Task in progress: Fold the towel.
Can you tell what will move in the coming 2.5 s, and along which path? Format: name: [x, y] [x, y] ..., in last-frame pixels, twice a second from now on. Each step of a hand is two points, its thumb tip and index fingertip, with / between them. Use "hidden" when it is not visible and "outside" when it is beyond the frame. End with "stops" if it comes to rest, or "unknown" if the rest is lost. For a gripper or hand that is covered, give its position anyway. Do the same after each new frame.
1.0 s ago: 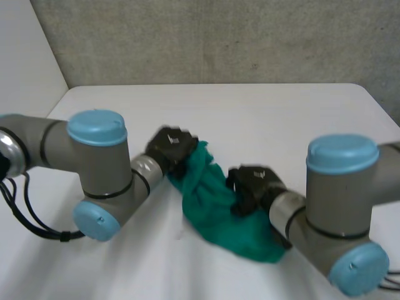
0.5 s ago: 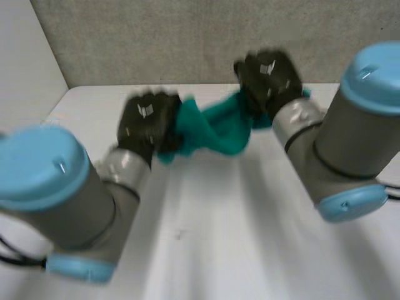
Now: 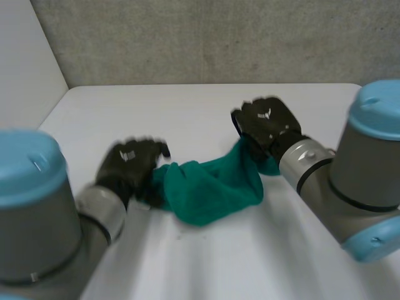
teal towel: [212, 184] [231, 173] [218, 154] [212, 150] [214, 168] [215, 179]
left five-fingered robot hand: [164, 200]/[166, 176] [186, 202]/[195, 182] [174, 202]/[178, 182] [174, 196]/[174, 178] [189, 183]/[190, 167] [198, 175]/[199, 161]
right five-fingered robot hand: [254, 156]/[241, 137] [250, 121]/[236, 98] [258, 107]/[247, 86] [256, 99]/[246, 79] [242, 99]/[228, 79] [233, 100]/[217, 79]

